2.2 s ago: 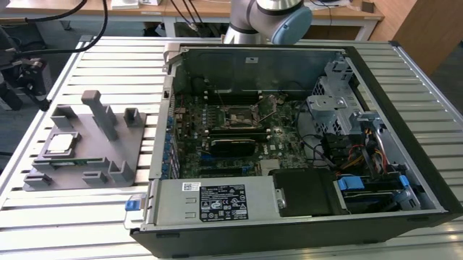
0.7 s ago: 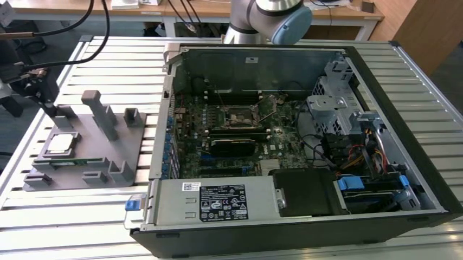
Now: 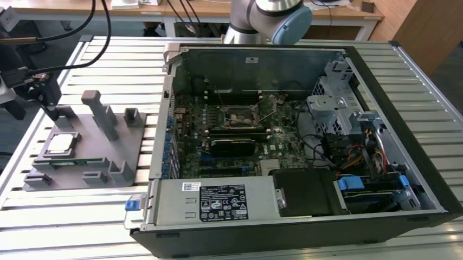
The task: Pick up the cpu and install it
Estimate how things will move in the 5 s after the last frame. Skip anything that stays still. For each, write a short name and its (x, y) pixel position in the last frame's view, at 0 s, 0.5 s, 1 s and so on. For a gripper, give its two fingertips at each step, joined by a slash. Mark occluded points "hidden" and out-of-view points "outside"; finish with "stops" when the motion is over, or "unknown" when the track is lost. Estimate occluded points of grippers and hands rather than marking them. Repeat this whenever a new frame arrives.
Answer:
gripper: (59, 129)/(29, 129) (61, 131)/(32, 132) (62, 133)/(33, 134) (64, 135)/(35, 136) (66, 138)/(38, 139) (68, 140)/(40, 142) (69, 143)/(42, 144) (69, 143)/(41, 144) (69, 143)/(42, 145) (72, 145)/(41, 147) (74, 146)/(43, 148)

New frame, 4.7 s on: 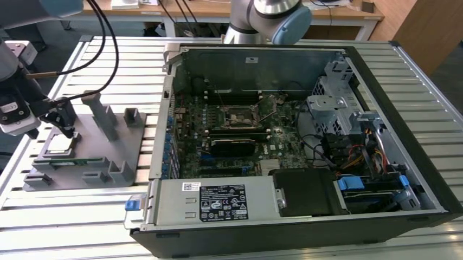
gripper: (73, 146)/(42, 148) (74, 146)/(44, 148) (74, 148)/(44, 150) (75, 150)/(46, 151) (76, 151)/(47, 152) (77, 152)/(48, 153) stops

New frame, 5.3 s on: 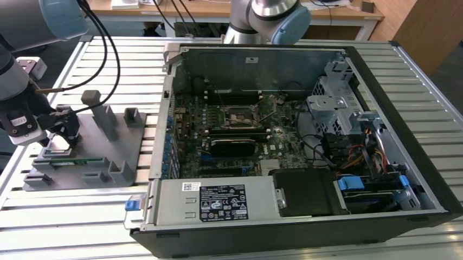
silver square CPU: (61, 143) (61, 143) (61, 143) (60, 142) (58, 140) (56, 138) (55, 137) (54, 136) (53, 135) stops
gripper: (76, 153)/(51, 154) (76, 153)/(52, 154) (74, 154)/(54, 154) (74, 153)/(54, 154) (72, 151)/(52, 152) (71, 149)/(50, 150) (71, 149)/(50, 150) (69, 147)/(48, 148) (68, 146)/(47, 147) stops

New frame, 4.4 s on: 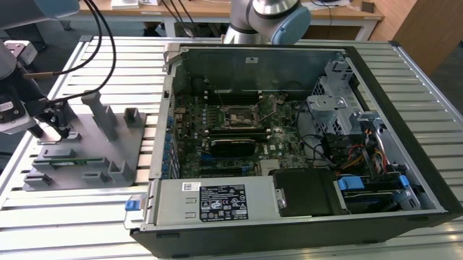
silver square CPU: (52, 134) (51, 133) (50, 131) (49, 130) (47, 128) (45, 126) (43, 124) (41, 122) (40, 120) (38, 119) (37, 117)
gripper: (68, 145)/(46, 146) (67, 144)/(45, 145) (66, 143)/(44, 144) (65, 142)/(43, 142) (63, 140)/(41, 141) (62, 139)/(40, 140) (61, 137)/(39, 138) (59, 134)/(36, 135) (58, 133)/(35, 133) (57, 131)/(34, 132) (56, 130)/(32, 131)

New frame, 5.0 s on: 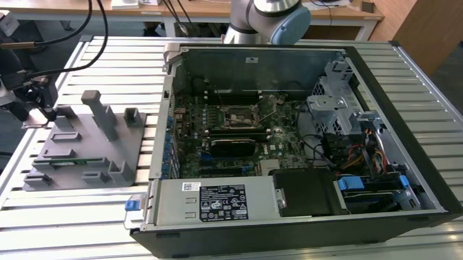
silver square CPU: (37, 117) (36, 116) (34, 114) (33, 113) (32, 112) (32, 112) (31, 111) (29, 109) (26, 106) (24, 103) (21, 101)
gripper: (56, 130)/(32, 131) (54, 128)/(31, 129) (53, 127)/(30, 128) (53, 126)/(29, 127) (52, 126)/(29, 127) (52, 126)/(28, 126) (52, 125)/(28, 125) (51, 123)/(26, 124) (49, 121)/(25, 122) (47, 119)/(22, 119) (44, 115)/(19, 115)

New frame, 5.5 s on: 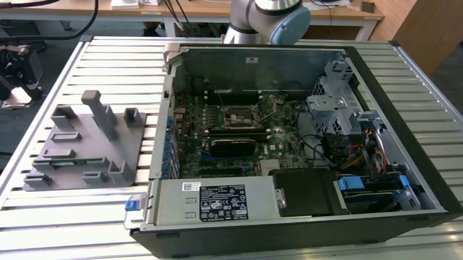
silver square CPU: (18, 97) (14, 92) (12, 89) (11, 88) (10, 87) (8, 85) (6, 83) (4, 80) (2, 77) (0, 74) (0, 70)
gripper: (41, 111)/(16, 111) (38, 107)/(12, 107) (36, 104)/(10, 104) (35, 103)/(9, 103) (35, 102)/(8, 103) (34, 101)/(7, 101) (32, 98)/(4, 99) (30, 96)/(2, 96) (27, 93)/outside (25, 90)/outside (22, 86)/outside

